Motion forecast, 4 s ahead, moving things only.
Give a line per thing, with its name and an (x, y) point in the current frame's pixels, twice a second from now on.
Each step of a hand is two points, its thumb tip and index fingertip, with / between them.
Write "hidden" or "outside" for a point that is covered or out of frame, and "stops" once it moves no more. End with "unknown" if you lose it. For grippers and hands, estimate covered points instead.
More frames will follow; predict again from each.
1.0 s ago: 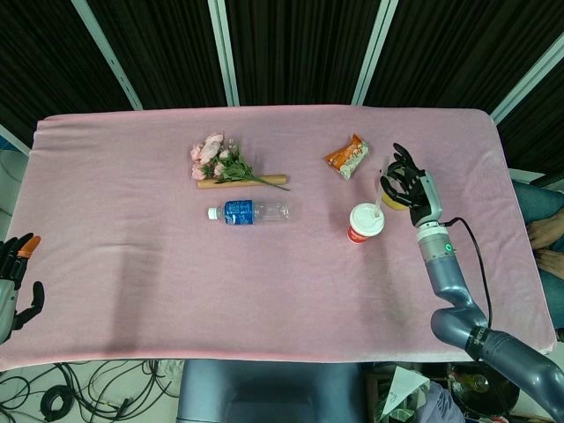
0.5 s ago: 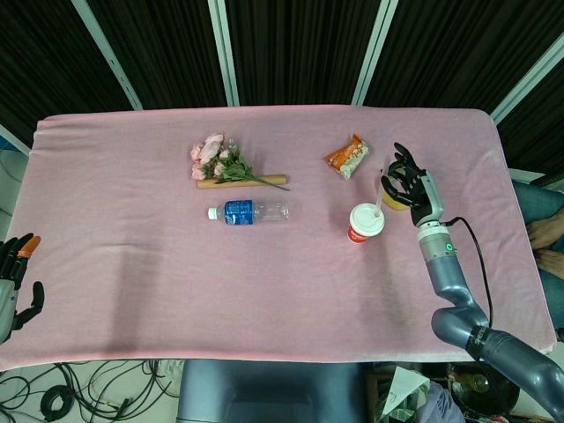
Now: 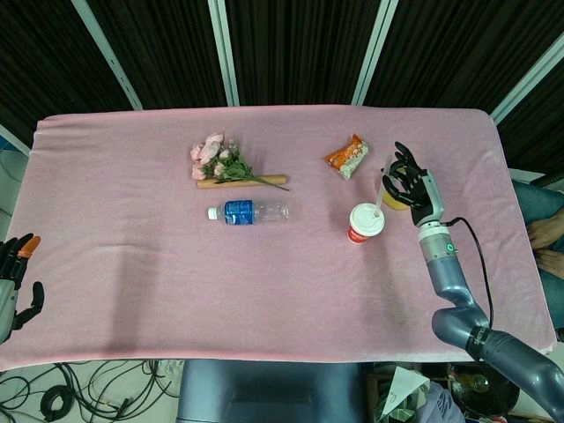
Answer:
white drinking straw: (382, 186) (384, 189) (385, 191) (387, 196) (383, 202) (375, 207) (372, 211) (371, 219) (371, 219)
right robot hand: (385, 176)/(382, 169) (386, 179)/(382, 171) (388, 181)/(384, 173) (389, 186)/(385, 178) (384, 195)/(380, 187) (380, 204)/(376, 194) (376, 207)/(375, 197) (403, 210)/(415, 187) (468, 265)/(483, 215)

